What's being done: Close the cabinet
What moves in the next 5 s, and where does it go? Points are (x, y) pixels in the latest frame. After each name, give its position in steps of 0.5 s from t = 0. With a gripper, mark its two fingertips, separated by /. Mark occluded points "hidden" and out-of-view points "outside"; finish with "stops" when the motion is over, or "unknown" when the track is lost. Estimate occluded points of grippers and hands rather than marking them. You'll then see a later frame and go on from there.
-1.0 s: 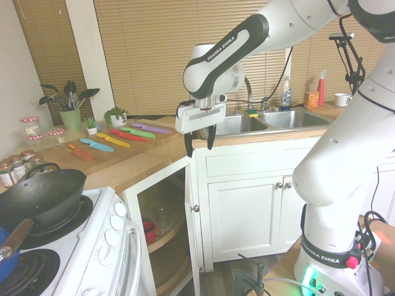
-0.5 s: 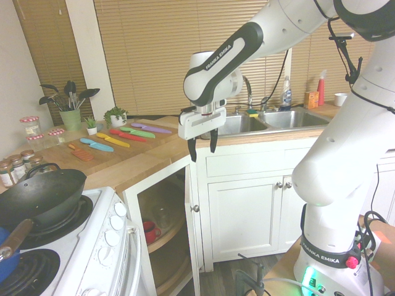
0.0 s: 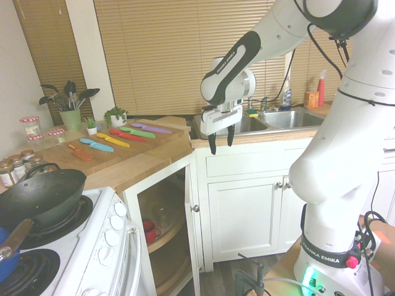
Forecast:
white cabinet door: (193, 229) (193, 229) (193, 229) (193, 229) (193, 229) (193, 229) (193, 229) (193, 229) (193, 229) (187, 230) (179, 231)
robot gripper: (214, 154)/(230, 146) (221, 160)/(235, 152) (223, 171)/(237, 162) (225, 182)/(235, 172) (222, 188)/(229, 176) (218, 193)/(224, 180) (217, 192)/(222, 183) (217, 189)/(219, 184) (211, 190)/(213, 187) (194, 194)/(196, 192) (174, 200)/(176, 198)

